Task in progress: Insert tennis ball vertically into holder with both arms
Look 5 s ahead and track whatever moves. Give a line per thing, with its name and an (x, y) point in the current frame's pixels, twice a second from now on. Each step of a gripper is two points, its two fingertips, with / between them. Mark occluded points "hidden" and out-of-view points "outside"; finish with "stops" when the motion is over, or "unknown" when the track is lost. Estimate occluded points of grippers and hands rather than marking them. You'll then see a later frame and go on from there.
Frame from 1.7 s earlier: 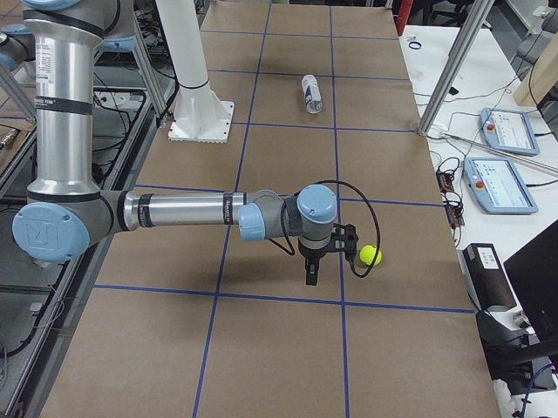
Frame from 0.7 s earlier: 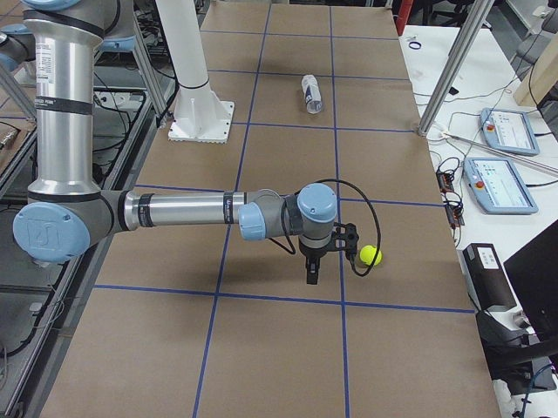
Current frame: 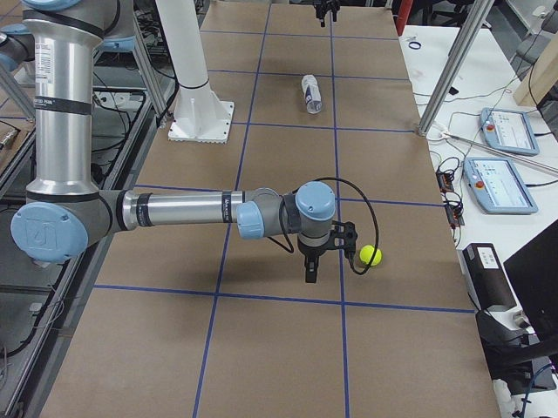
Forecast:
robot's left gripper: (334, 22)/(323, 27) (334, 52)/(318, 56) (325, 75)/(307, 78) (325, 96)/(306, 100) (325, 101)/(306, 103) (325, 102)/(306, 105) (324, 102)/(306, 106) (323, 104)/(305, 107) stops

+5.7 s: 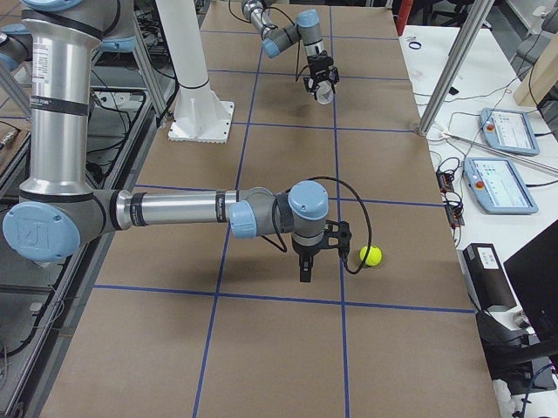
clear tennis ball can: (322, 88) (327, 84) (332, 88) (327, 94) (323, 100) (320, 102) stops
robot's left gripper: (333, 95)/(317, 100) (342, 81)/(326, 88) (349, 76)/(335, 83) (340, 81)/(328, 86) (335, 81)/(322, 86) (333, 83)/(320, 88) stops
robot's right gripper: (307, 248)/(306, 276) (308, 247)/(307, 276) (311, 236)/(311, 265) (311, 219)/(312, 246) (309, 213)/(309, 238) (311, 201)/(311, 225) (311, 196)/(311, 217) (315, 197)/(315, 218) (314, 199)/(315, 219) (313, 202)/(314, 221) (315, 203)/(316, 220)

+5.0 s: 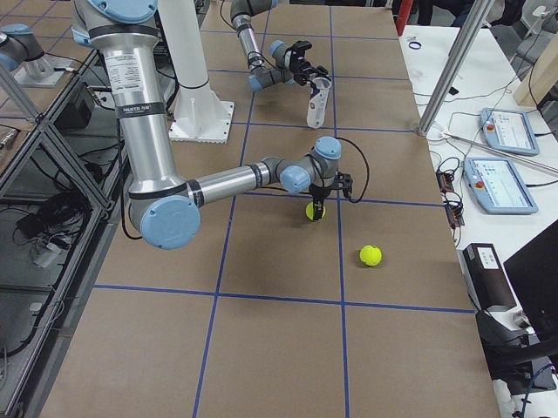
clear tennis ball can: (318, 103) (317, 103) (315, 104) (312, 105) (310, 106) stops
yellow tennis ball: (316, 211) (319, 193) (323, 170) (325, 136) (325, 110) (321, 96) (317, 83) (315, 74) (314, 80) (310, 101) (306, 121)
robot's left gripper: (330, 82)/(317, 88) (329, 83)/(316, 89) (327, 83)/(314, 88) (324, 85)/(310, 89) (322, 86)/(308, 91) stops
robot's right gripper: (315, 203)/(316, 220) (316, 197)/(317, 211) (324, 161)/(323, 174) (328, 127)/(324, 141) (327, 99)/(322, 112) (325, 73)/(318, 86) (319, 68)/(313, 81) (317, 69)/(311, 82) (316, 70)/(310, 83) (317, 67)/(309, 84) (318, 83)/(310, 101)

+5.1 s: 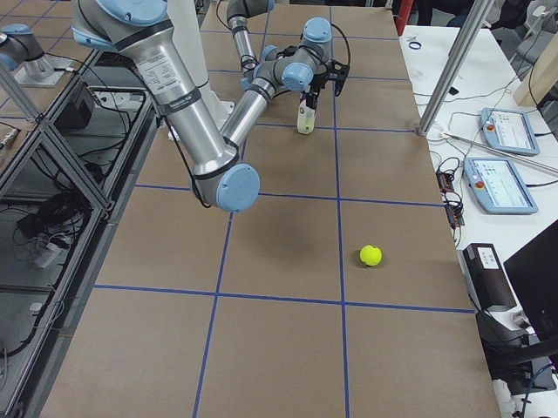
yellow tennis ball: (371, 255) (371, 255) (371, 255) (371, 255) (371, 255) (371, 255) (371, 255) (371, 235) (359, 172) (335, 127) (320, 101)
robot's right gripper: (322, 91)/(313, 109) (341, 143)/(336, 163) (359, 194)/(357, 215) (376, 229)/(374, 251) (378, 239)/(377, 261) (375, 242)/(373, 263) (373, 247)/(371, 267) (376, 239)/(374, 255) (363, 167)/(357, 181) (330, 101)/(321, 113) (319, 81)/(310, 93)

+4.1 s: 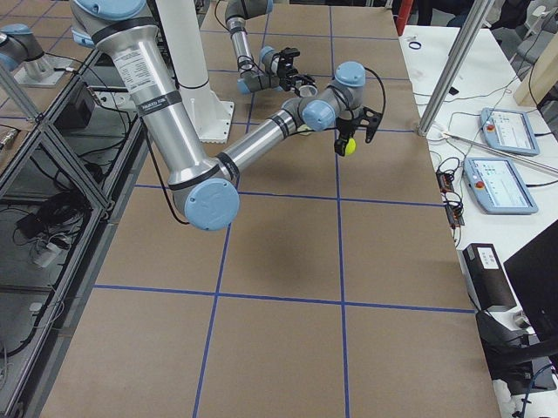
yellow tennis ball: (346, 145) (331, 120) (316, 94) (308, 86) (307, 97) (306, 107) (306, 112) hidden hidden hidden (306, 112)
robot's left gripper: (316, 90)/(300, 94) (316, 90)/(300, 94) (316, 90)/(301, 94) (316, 90)/(301, 94) (316, 90)/(302, 94) (316, 90)/(302, 94) (317, 88)/(301, 92) (314, 74)/(297, 77) (321, 54)/(306, 59) (343, 44)/(336, 53) (358, 41)/(353, 53)
robot's right gripper: (350, 143)/(343, 156) (326, 92)/(317, 104) (316, 79)/(308, 91) (312, 79)/(304, 91) (311, 79)/(302, 92) (313, 76)/(303, 93) (324, 95)/(312, 112) (329, 128)/(319, 146) (331, 165)/(326, 183) (337, 193)/(334, 212) (341, 208)/(340, 229)

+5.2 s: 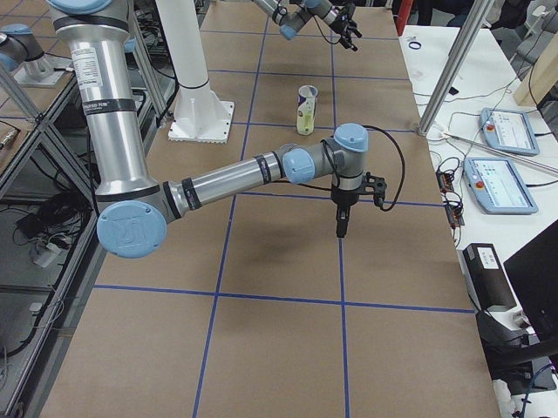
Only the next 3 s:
robot's left gripper: (361, 38)/(357, 50) (355, 31)/(351, 43) (346, 12)/(343, 21) outside/(320, 3) outside/(320, 0) outside/(320, 0) outside
robot's right gripper: (342, 215)/(341, 237) (339, 234)/(340, 260) (336, 245)/(339, 274) (334, 251)/(337, 280) (330, 254)/(332, 284) stops

